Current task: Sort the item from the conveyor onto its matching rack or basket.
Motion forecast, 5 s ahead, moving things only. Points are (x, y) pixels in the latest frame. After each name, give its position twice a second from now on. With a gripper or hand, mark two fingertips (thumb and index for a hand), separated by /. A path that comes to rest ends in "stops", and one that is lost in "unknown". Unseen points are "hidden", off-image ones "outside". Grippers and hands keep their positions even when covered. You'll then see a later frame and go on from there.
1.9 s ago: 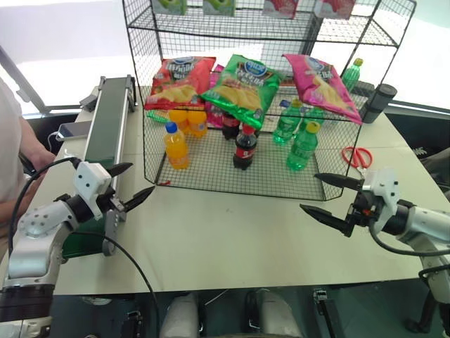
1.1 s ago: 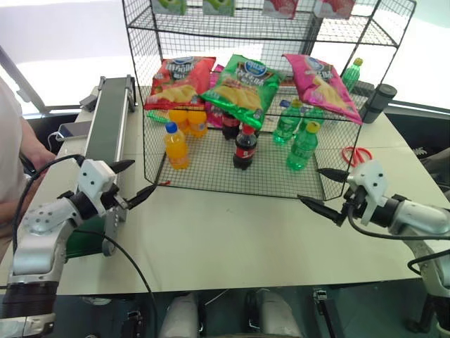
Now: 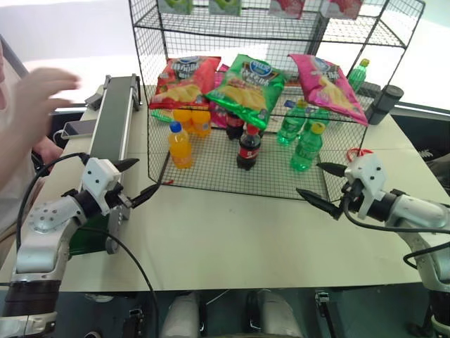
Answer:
pink chip bag: (328, 87) (328, 87) (333, 89) (163, 96) (70, 71) (107, 81) (112, 95) (108, 105) (105, 117) (102, 130) (96, 146)
green chip bag: (248, 90) (247, 91) (247, 91) (244, 90) (242, 89) stops
left gripper: (139, 159)/(160, 183) (139, 159)/(161, 183) (144, 155)/(167, 179) (147, 158)/(169, 181) (147, 162)/(170, 184) (144, 171)/(166, 191) (137, 169)/(160, 188) (124, 168)/(148, 189) (88, 173)/(115, 198) (60, 173)/(87, 202) (58, 171)/(76, 198)
right gripper: (316, 164)/(295, 188) (316, 167)/(295, 192) (311, 169)/(293, 194) (311, 167)/(292, 193) (309, 168)/(291, 194) (307, 168)/(289, 195) (303, 167)/(284, 193) (286, 166)/(270, 193) (255, 173)/(248, 206) (241, 174)/(237, 208) (239, 173)/(234, 206)
human hand on the right: (72, 103)/(79, 86) (294, 68)/(301, 50) (299, 73)/(310, 65) (130, 64)/(139, 54) (40, 47)/(52, 37) (114, 81)/(123, 76) (81, 92)/(93, 82) (38, 161)/(49, 165) outside outside outside
human hand on the left: (48, 163)/(59, 156) outside outside outside (42, 175)/(53, 165) stops

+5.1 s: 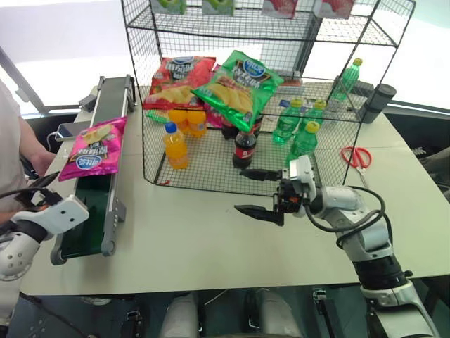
pink chip bag: (94, 150) (93, 165) (91, 177) (103, 180) (120, 184) (174, 184) (193, 184) (237, 162) (298, 122) (359, 82) (329, 90)
left gripper: (60, 171)/(76, 196) (65, 173)/(82, 197) (82, 180)/(86, 190) (103, 188)/(102, 189) (124, 192)/(121, 190) (172, 192)/(169, 189) (187, 190)/(185, 187) (194, 183)/(194, 185) (195, 169)/(200, 181) (197, 156)/(207, 176) (191, 141)/(207, 164)
right gripper: (239, 173)/(234, 206) (239, 173)/(233, 206) (240, 172)/(233, 205) (241, 178)/(237, 209) (244, 185)/(242, 214) (238, 187)/(238, 207) (235, 196)/(235, 212) (266, 185)/(265, 189) (316, 148)/(314, 152) (367, 112)/(364, 116) (352, 100)/(351, 95)

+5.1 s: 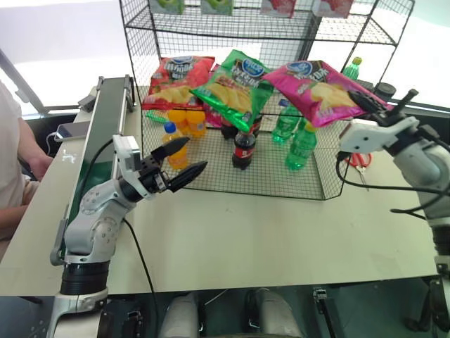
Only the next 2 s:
pink chip bag: (323, 92) (326, 83) (319, 85) (323, 81) (321, 76)
left gripper: (190, 138)/(207, 161) (193, 141)/(211, 165) (196, 144)/(215, 168) (200, 149)/(219, 173) (199, 150)/(218, 175)
right gripper: (349, 98)/(348, 91) (349, 94)/(350, 86) (331, 108)/(354, 74) (316, 115)/(342, 80) (324, 105)/(331, 95)

